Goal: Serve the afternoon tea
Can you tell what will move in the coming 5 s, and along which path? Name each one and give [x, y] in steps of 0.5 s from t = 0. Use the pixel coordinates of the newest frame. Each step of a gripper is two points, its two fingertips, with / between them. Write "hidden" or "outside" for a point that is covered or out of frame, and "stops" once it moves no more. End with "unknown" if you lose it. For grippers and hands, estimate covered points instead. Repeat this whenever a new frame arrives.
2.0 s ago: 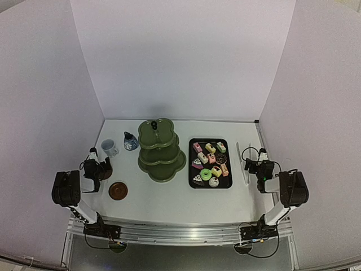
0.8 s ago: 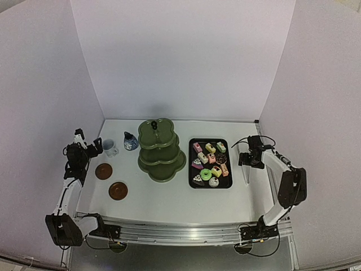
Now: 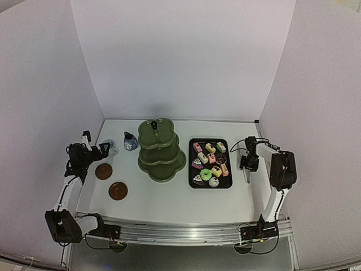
metal serving tongs: [244, 163] [246, 155] [248, 147] [242, 160] [237, 170] [237, 172] [238, 173] [240, 174] [241, 175] [240, 173] [241, 168]
peach rectangular cake: [225, 170] [225, 170] [225, 170] [225, 170] [225, 170] [225, 170] [225, 170] [225, 170] [225, 170] [225, 167] [226, 161]
right gripper: [241, 168]/[252, 171] [244, 159]/[254, 161] [246, 150]/[256, 152] [241, 165]/[249, 163] [239, 176]/[244, 171] [239, 177]/[244, 172] [240, 179]/[244, 173] [242, 180]/[247, 174] [243, 180]/[247, 175] [242, 179]/[246, 174] [243, 175]/[247, 171]

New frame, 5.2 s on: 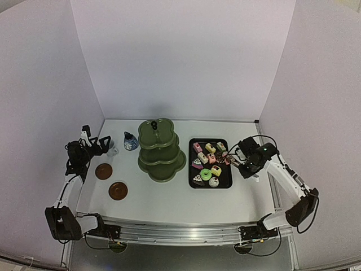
metal serving tongs: [241, 166] [222, 154] [206, 153] [191, 156] [185, 157] [189, 158] [195, 159] [201, 160] [215, 164] [219, 166] [220, 166]
peach rectangular cake: [226, 158] [207, 144] hidden hidden hidden hidden hidden hidden hidden hidden hidden
left gripper: [86, 126]/[110, 137] [105, 135]/[123, 154] [114, 143]/[128, 164] [120, 151]/[131, 173] [121, 153]/[131, 174] stops
right gripper: [243, 173]/[247, 169] [224, 161]/[228, 157] [209, 160]/[213, 156] [194, 161]/[198, 157] [187, 162]/[191, 158] [191, 164]/[195, 159] [197, 166]/[201, 161] [203, 168]/[208, 162] [216, 173]/[222, 167] [221, 174]/[226, 169] [220, 173]/[226, 168]

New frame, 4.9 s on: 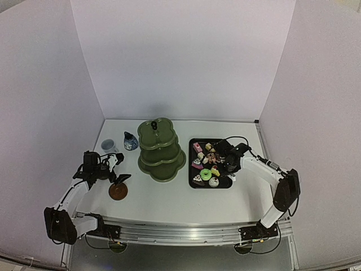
metal serving tongs: [220, 166] [220, 164] [215, 161] [199, 163] [192, 166] [190, 165] [191, 165] [204, 169] [216, 176] stops
pink roll cake: [212, 158] [212, 155] [204, 151] [183, 154] [177, 159] stops
right gripper: [221, 173]/[226, 168] [221, 171]/[225, 167] [217, 168]/[221, 164] [202, 170]/[206, 165] [195, 172]/[199, 168] [192, 172]/[196, 168] [193, 173]/[199, 167] [206, 177]/[212, 171] [218, 183]/[224, 178] [220, 188]/[226, 183] [219, 185]/[225, 181]

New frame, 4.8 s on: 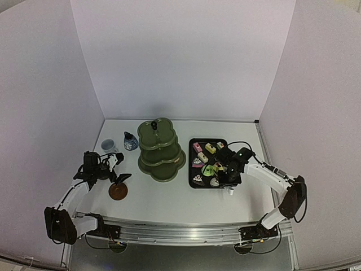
metal serving tongs: [218, 179] [217, 178] [217, 177] [216, 175] [210, 177] [202, 180] [191, 179] [184, 175] [181, 174] [186, 172] [200, 173]
green donut: [208, 171] [207, 170] [207, 169] [206, 168] [197, 170] [186, 172] [173, 172] [167, 167] stops
right gripper: [219, 186]/[225, 181] [219, 184]/[224, 180] [218, 183]/[223, 178] [218, 181]/[222, 177] [213, 183]/[217, 178] [207, 185]/[210, 180] [196, 183]/[199, 179] [188, 180]/[191, 176] [184, 180]/[188, 174] [187, 180]/[192, 174] [201, 181]/[206, 175]

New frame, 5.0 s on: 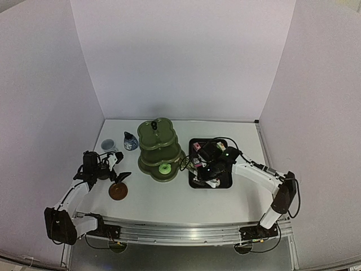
metal serving tongs: [200, 173] [222, 162] [228, 162] [227, 163] [227, 163] [227, 163] [208, 176] [183, 184] [167, 179] [163, 173] [162, 170]
chocolate donut: hidden hidden [220, 157] [220, 156] [220, 156] [219, 155] [194, 167] [164, 178] [149, 173] [149, 164] [149, 161]
left gripper: [121, 152]/[131, 173] [117, 150]/[130, 169] [108, 145]/[126, 161] [107, 145]/[125, 160] [105, 146]/[124, 160] [104, 146]/[124, 160] stops
right gripper: [201, 181]/[206, 175] [222, 170]/[229, 166] [229, 168]/[235, 164] [229, 169]/[235, 165] [229, 169]/[234, 165] [228, 169]/[234, 165] [213, 182]/[217, 178] [187, 189]/[190, 184] [171, 185]/[174, 180] [167, 180]/[171, 176] [165, 178]/[169, 174]

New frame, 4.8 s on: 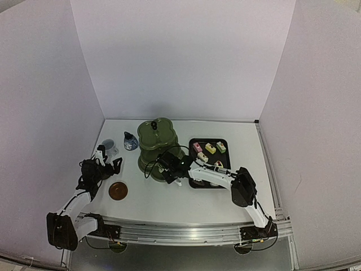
metal serving tongs: [162, 171] [161, 169] [161, 168] [161, 168] [161, 169] [162, 172] [162, 173] [161, 170] [161, 171] [163, 177] [182, 179]
right gripper: [166, 179]/[170, 174] [165, 177]/[169, 173] [164, 177]/[169, 172] [164, 177]/[169, 172] [164, 178]/[170, 173] [164, 181]/[169, 175] [164, 182]/[169, 177] [164, 179]/[169, 174] [164, 179]/[169, 173] [167, 183]/[171, 178] [185, 187]/[190, 181]

